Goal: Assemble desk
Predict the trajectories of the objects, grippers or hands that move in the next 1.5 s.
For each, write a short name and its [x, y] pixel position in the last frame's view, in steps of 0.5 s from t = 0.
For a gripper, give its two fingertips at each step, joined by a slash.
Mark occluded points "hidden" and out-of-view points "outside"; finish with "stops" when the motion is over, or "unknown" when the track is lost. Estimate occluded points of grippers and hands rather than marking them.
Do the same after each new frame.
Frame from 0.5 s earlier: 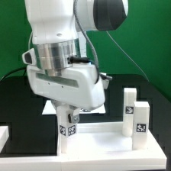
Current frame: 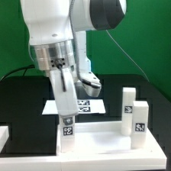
gripper: [67, 117]/[68, 123] [69, 117]/[66, 123] [70, 116]/[64, 124] [81, 94]/[72, 104]

